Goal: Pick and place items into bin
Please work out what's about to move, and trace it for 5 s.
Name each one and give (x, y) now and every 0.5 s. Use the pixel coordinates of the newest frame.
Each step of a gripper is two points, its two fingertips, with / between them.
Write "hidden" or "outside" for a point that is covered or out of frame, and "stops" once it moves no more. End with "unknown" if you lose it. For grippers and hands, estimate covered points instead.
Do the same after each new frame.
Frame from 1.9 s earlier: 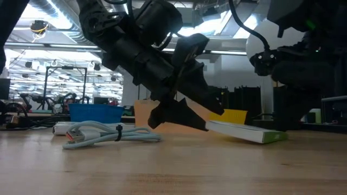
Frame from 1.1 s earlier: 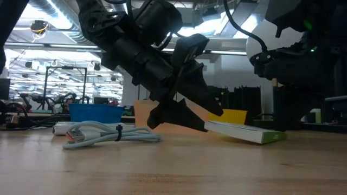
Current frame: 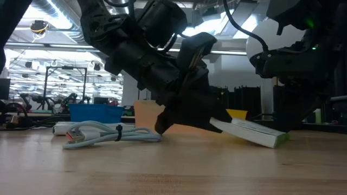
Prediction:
white and green box: (249, 132) (249, 129) (234, 96) (215, 69) (196, 42) (177, 15) (177, 16) (175, 13) (175, 14) (175, 20) (185, 43)
robot's left gripper: (221, 132)/(226, 125) (221, 123)/(223, 118) (198, 86)/(200, 82) (172, 39)/(173, 37) (155, 31)/(155, 29) (156, 30)/(155, 29) (158, 33)/(158, 32) (158, 30)/(158, 28) (158, 30)/(158, 28) (151, 26)/(150, 23) (131, 29)/(130, 27)
robot's right gripper: (282, 137)/(282, 137) (282, 134)/(282, 134) (270, 93)/(270, 93) (248, 60)/(248, 60) (223, 52)/(223, 52) (192, 34)/(195, 37) (182, 22)/(184, 29) (179, 11)/(181, 19) (180, 10)/(181, 13) (180, 18)/(181, 18) (185, 43)/(185, 43)

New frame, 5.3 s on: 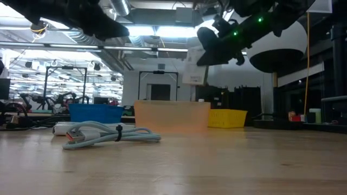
white and green box: (197, 66) (205, 77) (214, 88) (219, 96) (219, 97) (221, 103) (222, 105) (223, 106) (224, 106) (227, 105) (225, 108)
robot's right gripper: (199, 64)/(200, 64) (216, 80)/(217, 80) (222, 88)/(222, 88) (222, 97)/(223, 97) (219, 97)/(220, 97) (218, 97)/(222, 98) (223, 95)/(226, 95) (221, 99)/(224, 99) (227, 100)/(227, 99) (227, 100)/(229, 99) (225, 101)/(231, 98)

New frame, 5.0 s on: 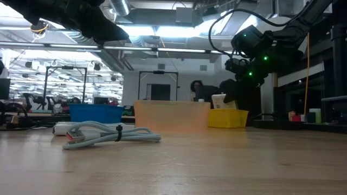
robot's left gripper: (128, 37)/(127, 35) (127, 38)/(126, 36) (127, 38)/(126, 36) (127, 38)/(126, 36) (123, 41)/(122, 39) (116, 48)/(114, 46) (99, 49)/(99, 48) (68, 49)/(68, 49) (46, 76)/(46, 76) (50, 81)/(50, 81) (32, 97)/(36, 98)
robot's right gripper: (225, 101)/(231, 98) (222, 107)/(230, 106) (221, 104)/(229, 103) (203, 81)/(209, 84) (195, 46)/(199, 51) (187, 37)/(188, 40) (185, 32)/(186, 33) (186, 26)/(186, 26) (187, 33)/(187, 35) (190, 42)/(190, 44) (190, 42)/(190, 44)

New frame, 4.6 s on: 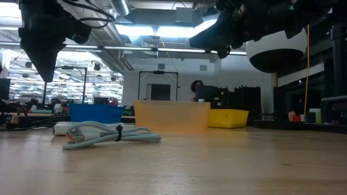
black coiled cable: (22, 126) (22, 126) (22, 126) (23, 126) (32, 115) (52, 87) (82, 58) (110, 40) (114, 49) (118, 58) (109, 77)
robot's left gripper: (48, 82)/(49, 82) (26, 99)/(31, 102) (24, 116)/(30, 118) (22, 132)/(25, 133) (33, 120)/(33, 120) (55, 89)/(55, 88) (91, 48)/(90, 46) (111, 39)/(110, 37) (119, 49)/(119, 48) (120, 62)/(121, 61) (113, 78)/(114, 77)

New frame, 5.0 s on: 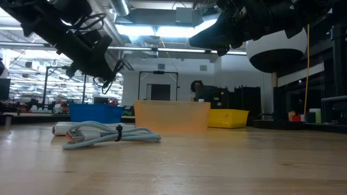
black coiled cable: (109, 77) (104, 79) (101, 97) (101, 100) hidden hidden hidden hidden hidden hidden hidden
robot's left gripper: (113, 78)/(114, 77) (104, 79)/(106, 79) (100, 99)/(102, 99) (99, 102)/(102, 102) (98, 102)/(102, 102) (125, 69)/(126, 68) (134, 62)/(134, 61) (134, 40)/(134, 40) (132, 32)/(132, 32) stops
robot's right gripper: (190, 42)/(190, 43) (190, 42)/(190, 43) (190, 42)/(190, 43) (190, 42)/(190, 44) (191, 44)/(190, 45) (192, 47)/(191, 48) (192, 49)/(192, 50) (203, 55)/(203, 56) (232, 54)/(232, 54) (279, 56)/(279, 56) outside

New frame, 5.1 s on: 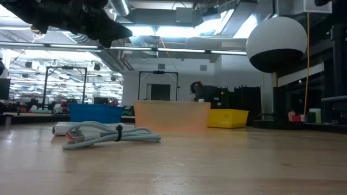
red coiled cable: hidden hidden hidden hidden hidden hidden hidden (319, 77) (304, 74) (279, 70) (257, 54)
robot's right gripper: outside outside outside outside outside outside outside outside (290, 56)/(290, 56) (273, 70)/(273, 70) (256, 57)/(256, 57)

